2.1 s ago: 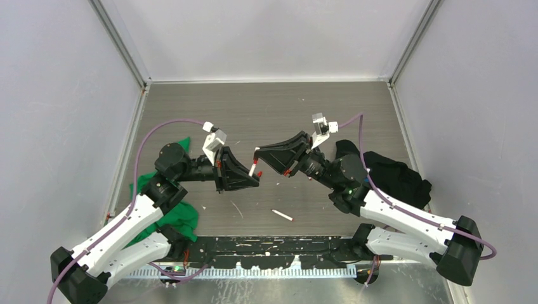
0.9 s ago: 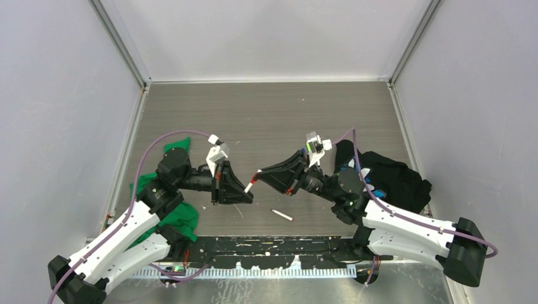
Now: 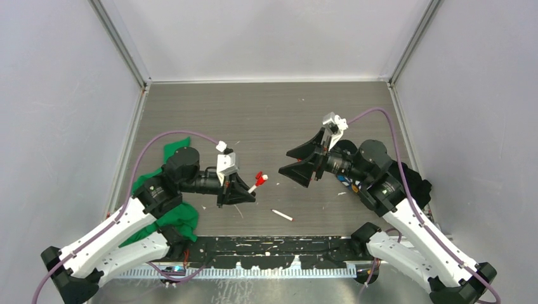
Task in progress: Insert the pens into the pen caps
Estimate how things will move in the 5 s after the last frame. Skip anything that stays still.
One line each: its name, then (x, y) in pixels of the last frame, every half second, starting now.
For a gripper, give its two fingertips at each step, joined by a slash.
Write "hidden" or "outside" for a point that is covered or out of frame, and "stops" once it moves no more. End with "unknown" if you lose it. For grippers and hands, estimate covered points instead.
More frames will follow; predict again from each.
white pen with dark red tip: (255, 187) (256, 187) (257, 187) (257, 187) (256, 187) (252, 192) (246, 201) (242, 206) (240, 208) (238, 211) (238, 215)
bright red pen cap: (262, 180) (263, 180) (265, 181) (264, 181) (262, 182) (258, 188) (252, 196) (249, 202) (246, 204) (245, 207) (244, 211)
robot's left gripper: (256, 196)/(256, 198) (256, 195)/(257, 197) (256, 196)/(257, 198) (256, 194)/(256, 196) (255, 195)/(255, 197) (251, 200)/(251, 202) (244, 208)/(244, 210) (237, 217)/(237, 219) (237, 216)/(237, 218) (236, 216)/(237, 217) (237, 224)/(237, 225)
robot's right gripper: (280, 168)/(287, 152) (271, 169)/(277, 161) (266, 171)/(271, 168) (263, 176)/(267, 173) (262, 180)/(264, 179) (258, 186)/(260, 186) (252, 196)/(254, 196) (246, 206)/(248, 206) (245, 204)/(247, 204) (244, 204)/(246, 205) (242, 210)/(244, 210)

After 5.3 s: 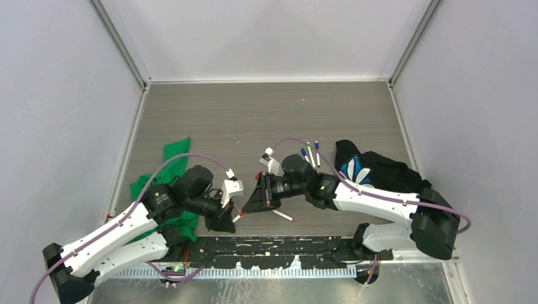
white pen with dark red tip: (237, 218) (236, 223) (237, 225) (243, 212) (250, 193) (236, 163) (229, 154) stops
bright red pen cap: (244, 213) (242, 219) (243, 222) (252, 216) (264, 209) hidden hidden (277, 196) stops
robot's left gripper: (236, 225)/(236, 227) (233, 232)/(234, 233) (229, 236)/(230, 238) (249, 207)/(249, 209) (250, 195)/(251, 197) (238, 171)/(239, 173) (231, 158)/(232, 159) stops
robot's right gripper: (242, 213)/(244, 214) (242, 224)/(245, 224) (239, 226)/(242, 227) (258, 198)/(260, 198) (268, 202)/(271, 201) (282, 207)/(285, 206) (277, 197)/(280, 196) (268, 183)/(281, 181) (252, 174)/(267, 171) (256, 177)/(271, 173) (265, 175)/(280, 172)

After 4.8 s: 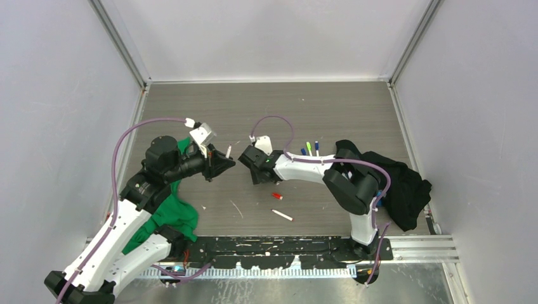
white pen with dark red tip: (229, 152) (228, 152) (228, 152) (227, 152) (227, 152) (227, 152) (234, 148) (242, 153) stops
dark red pen cap: hidden (261, 172) (262, 171) (262, 170) (262, 170) (263, 170) (263, 152) (254, 128) (251, 135) (246, 139) (244, 142)
robot's left gripper: (233, 160)/(235, 161) (233, 160)/(234, 161) (233, 159)/(234, 161) (233, 159)/(234, 161) (233, 159)/(234, 161) (233, 159)/(234, 161) (241, 157)/(242, 158) (252, 163)/(252, 165) stops
robot's right gripper: (261, 177)/(276, 174) (271, 172)/(286, 169) (268, 168)/(283, 165) (261, 163)/(274, 159) (257, 166)/(265, 163) (261, 167)/(265, 166) (262, 151)/(264, 150) (254, 123)/(255, 123) (252, 128)/(253, 127) (246, 133)/(246, 132) (243, 136)/(243, 135)

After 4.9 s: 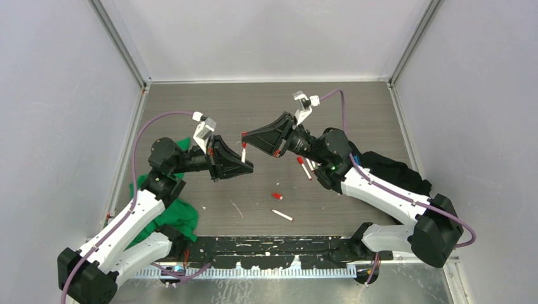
white pen with dark red tip: (244, 155) (243, 156) (244, 161) (244, 167) (243, 172) (241, 172) (238, 175) (234, 181) (233, 187) (240, 196) (278, 170)
dark red pen cap: (244, 142) (243, 144) (244, 151) (245, 157) (245, 162) (242, 162) (239, 165) (235, 173) (234, 178) (235, 182) hidden
robot's left gripper: (253, 166)/(253, 167) (253, 166)/(253, 167) (252, 169)/(252, 170) (252, 177)/(252, 178) (250, 182)/(250, 184) (248, 182)/(248, 183) (246, 184)/(246, 185) (243, 190)/(243, 191) (241, 194)/(241, 196) (246, 182)/(246, 191) (230, 157)/(241, 181)
robot's right gripper: (243, 136)/(243, 134) (242, 138)/(243, 136) (244, 145)/(244, 144) (244, 154)/(244, 153) (243, 160)/(244, 158) (240, 160)/(241, 159) (239, 165)/(240, 164) (233, 173)/(233, 171) (231, 179)/(232, 177) (235, 177)/(236, 176) (274, 147)/(277, 146)

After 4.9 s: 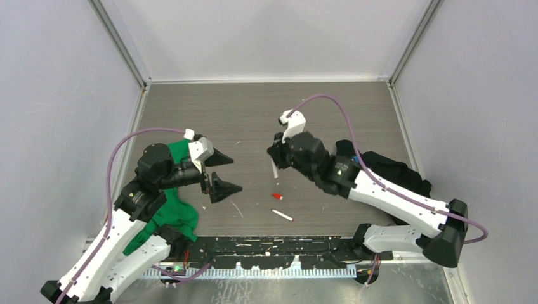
white pen with dark red tip: (274, 169) (298, 178) (302, 181) hidden (302, 175) (302, 175) hidden hidden hidden hidden hidden
white pen with red tip: (282, 215) (282, 215) (282, 215) (282, 215) hidden (280, 215) (262, 195) (247, 176) (244, 170) (237, 162) (224, 147)
robot's left gripper: (234, 161)/(242, 186) (195, 141)/(219, 151) (193, 140)/(217, 150) (191, 140)/(216, 149) (191, 141)/(216, 149) (191, 141)/(216, 149) (204, 151)/(224, 156) (230, 168)/(238, 169) (246, 177)/(250, 177) (248, 173)/(249, 174) (233, 156)/(234, 156)
robot's right gripper: (270, 149)/(272, 148) (289, 167)/(292, 166) (286, 172)/(300, 164) (274, 204)/(283, 194) (278, 218)/(285, 211) (278, 213)/(279, 212) (257, 193)/(259, 192) (245, 165)/(247, 165) (243, 162)/(244, 162) (240, 165)/(242, 164) (255, 167)/(270, 163)

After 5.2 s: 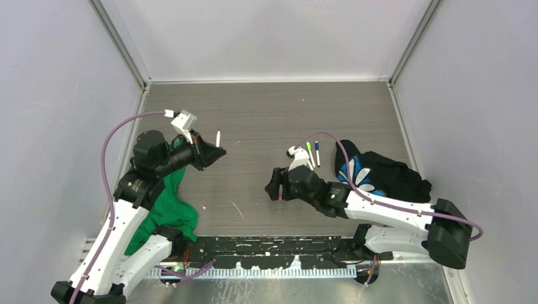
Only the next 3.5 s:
bright red pen cap: (277, 196) hidden hidden hidden (268, 197) stops
robot's right gripper: (266, 188)/(283, 185) (264, 201)/(281, 200) (266, 200)/(283, 199) (263, 193)/(280, 193) (249, 187)/(265, 184) (252, 184)/(264, 180) (259, 190)/(266, 186) (260, 191)/(267, 188)

